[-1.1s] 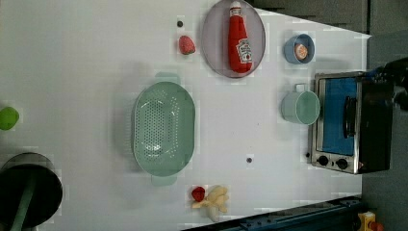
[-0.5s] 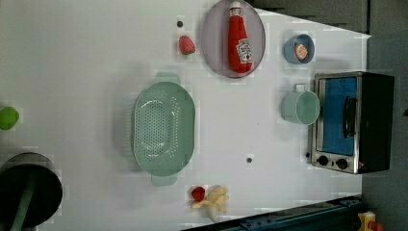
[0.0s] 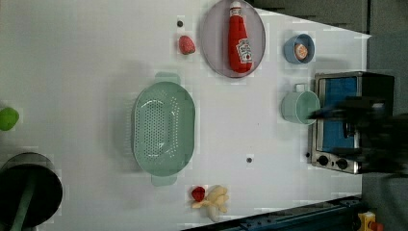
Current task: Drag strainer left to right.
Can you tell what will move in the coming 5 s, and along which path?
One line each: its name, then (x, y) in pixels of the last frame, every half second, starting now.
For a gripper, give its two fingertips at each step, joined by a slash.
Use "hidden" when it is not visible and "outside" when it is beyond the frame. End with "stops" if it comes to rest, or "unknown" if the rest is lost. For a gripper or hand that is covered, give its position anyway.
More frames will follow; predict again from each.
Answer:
green strainer: (164, 129) (164, 129) (164, 129) (164, 129) (166, 128) (168, 128) (183, 129) (211, 126) (232, 127) (253, 126) (268, 124)
black robot gripper: (308, 117)/(326, 151) (209, 128)/(224, 166) (182, 124)/(191, 159) (159, 118)/(164, 151) (171, 105)/(173, 135) (174, 109)/(176, 139) (188, 109)/(190, 138) (214, 107)/(216, 136) (232, 111)/(236, 137) (251, 109)/(255, 135) (271, 106)/(275, 131)

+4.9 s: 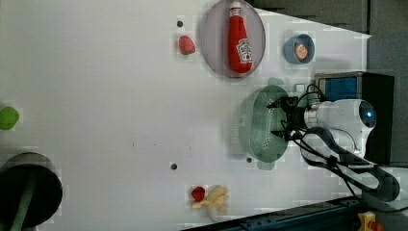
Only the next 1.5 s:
black robot gripper: (266, 107)/(270, 132) (283, 104)/(291, 129) (300, 101)/(311, 127) (310, 99)/(323, 125)

